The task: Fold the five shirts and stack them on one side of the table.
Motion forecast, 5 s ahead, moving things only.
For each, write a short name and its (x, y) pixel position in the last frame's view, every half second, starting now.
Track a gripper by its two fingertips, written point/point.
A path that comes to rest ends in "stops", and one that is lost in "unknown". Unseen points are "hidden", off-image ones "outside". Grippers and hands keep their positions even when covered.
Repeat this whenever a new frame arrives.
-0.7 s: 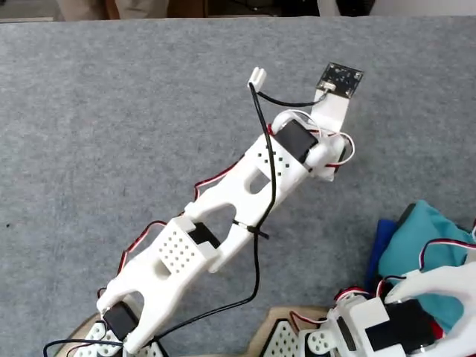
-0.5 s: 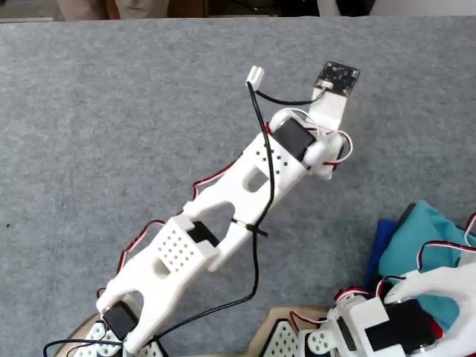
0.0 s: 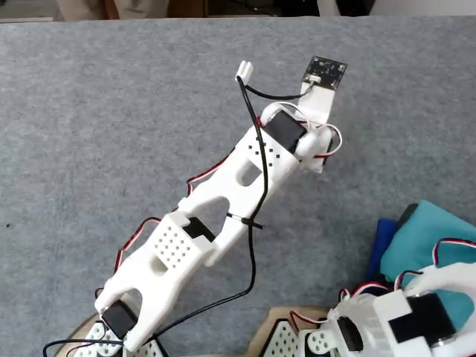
left gripper: (299, 158)/(305, 160) (292, 153)/(298, 155) (284, 151)/(290, 152) (228, 115)/(234, 116) (135, 119)/(141, 118) (117, 201)/(123, 200) (105, 242)/(110, 242) (103, 262)/(108, 262) (103, 273)/(109, 272) stops
right gripper: outside outside outside (463, 221)/(469, 221) (387, 219)/(393, 218) (336, 241)/(342, 239) (318, 260)/(323, 258) (314, 265)/(319, 264) stops

